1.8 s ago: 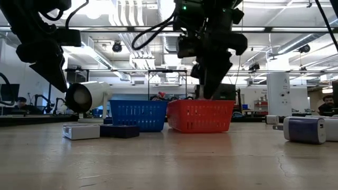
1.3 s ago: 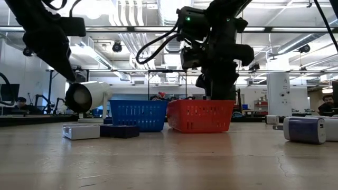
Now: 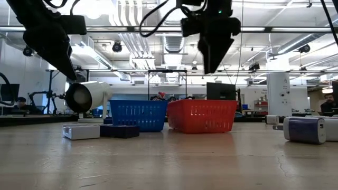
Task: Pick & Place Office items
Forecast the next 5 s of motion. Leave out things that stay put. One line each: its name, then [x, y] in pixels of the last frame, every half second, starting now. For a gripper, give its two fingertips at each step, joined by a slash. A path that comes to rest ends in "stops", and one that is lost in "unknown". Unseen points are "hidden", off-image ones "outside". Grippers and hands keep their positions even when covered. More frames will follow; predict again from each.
blue digital clock: [112, 122] [112, 122] [112, 122] [112, 122] [112, 122] [112, 122] [112, 122] [112, 122] [112, 121] [115, 112] [121, 97]
robot's left gripper: [77, 79]/[76, 79] [85, 77]/[82, 80] [98, 89]/[99, 89] [96, 107]/[98, 102] [102, 112]/[106, 107] [101, 111]/[114, 105] [100, 112]/[115, 108] [100, 128]/[116, 125] [107, 123]/[121, 120] [112, 122]/[115, 121] [124, 99]/[126, 97]
robot's right gripper: [213, 72]/[207, 74] [249, 91]/[246, 84] [237, 103]/[239, 98] [219, 96]/[223, 94] [217, 95]/[222, 93] [213, 93]/[219, 92] [211, 89]/[216, 90] [210, 88]/[215, 89] [209, 85]/[213, 87] stops

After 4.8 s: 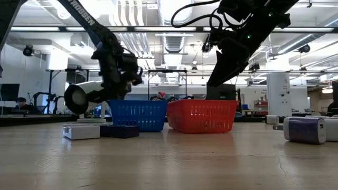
blue digital clock: [117, 106] [126, 84] [134, 61] [147, 68] [156, 83] [152, 91] [152, 102] [153, 114] [155, 119] [157, 122] [157, 122]
blue plastic basket: [139, 116] [139, 116] [139, 116] [139, 116] [139, 116] [139, 116] [142, 113] [145, 110] [144, 112] [142, 116] [142, 116]
robot's left gripper: [117, 114]/[119, 113] [130, 73]/[132, 71] [133, 62]/[134, 59] [143, 73]/[144, 71] [164, 85]/[164, 83] [154, 99]/[153, 97] [152, 100]/[152, 97] [148, 104]/[147, 98] [149, 87]/[147, 76] [122, 60]/[119, 50] [86, 99]/[81, 93]

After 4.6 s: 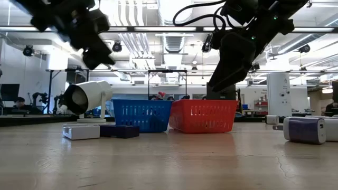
robot's left gripper: [115, 63]/[111, 53] [85, 100]/[80, 94] [90, 90]/[86, 83] stops
robot's right gripper: [210, 86]/[214, 92] [208, 81]/[210, 88] [199, 69]/[202, 77] [198, 69]/[202, 76] [276, 99]/[271, 104] [323, 60]/[303, 76] outside/[318, 96] outside/[327, 120] outside/[328, 132] outside outside

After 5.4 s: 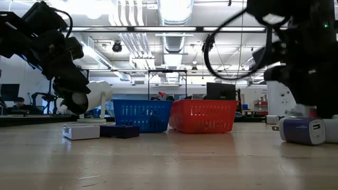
red and white charger: [309, 112] [260, 55] [226, 31] [215, 56] [204, 82] [201, 94] [204, 99] [204, 104] hidden hidden hidden
robot's left gripper: [90, 92]/[88, 84] [89, 93]/[87, 85] [89, 94]/[87, 85] [95, 85]/[93, 77] [95, 85]/[93, 77] [94, 86]/[92, 78] [94, 86]/[92, 78] [93, 87]/[91, 78] [93, 87]/[91, 78] [93, 87]/[91, 78] [98, 75]/[94, 67]
robot's right gripper: [325, 122]/[313, 120] [269, 65]/[263, 67] [225, 25]/[223, 29] [211, 51]/[212, 53] [196, 81]/[196, 82] [202, 90]/[202, 91] [209, 105]/[209, 107] [206, 106]/[206, 108] [210, 108]/[209, 112] [202, 83]/[202, 87] [217, 38]/[218, 45]

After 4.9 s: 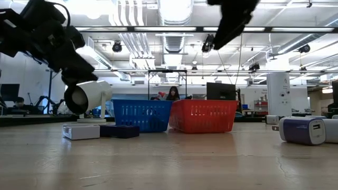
robot's left gripper: [97, 80]/[93, 72] [102, 54]/[96, 46] [99, 62]/[92, 55] [90, 81]/[83, 73] [82, 84]/[74, 76] [73, 70]/[61, 59] [61, 69]/[37, 43] [60, 80]/[35, 58] [66, 94]/[41, 84] [85, 99]/[61, 92] [94, 108]/[67, 106]
robot's right gripper: [215, 45]/[215, 51] [221, 56]/[220, 65] [238, 76]/[233, 84] [255, 82]/[248, 90] [256, 96]/[249, 102] [254, 100]/[248, 106] stops

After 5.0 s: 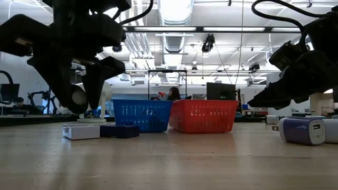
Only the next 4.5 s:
flat white charger: [81, 131] [81, 131] [81, 131] [80, 131] [75, 131] [69, 131] [65, 132] [63, 128] [89, 95] [142, 25]
robot's left gripper: [94, 108]/[67, 106] [104, 107]/[75, 109] [97, 118]/[64, 120] [96, 119]/[61, 121] [93, 128]/[58, 131] [80, 137]/[42, 140] [79, 138]/[43, 141] [71, 138]/[51, 139] [102, 100]/[88, 100] [146, 32]/[142, 29]

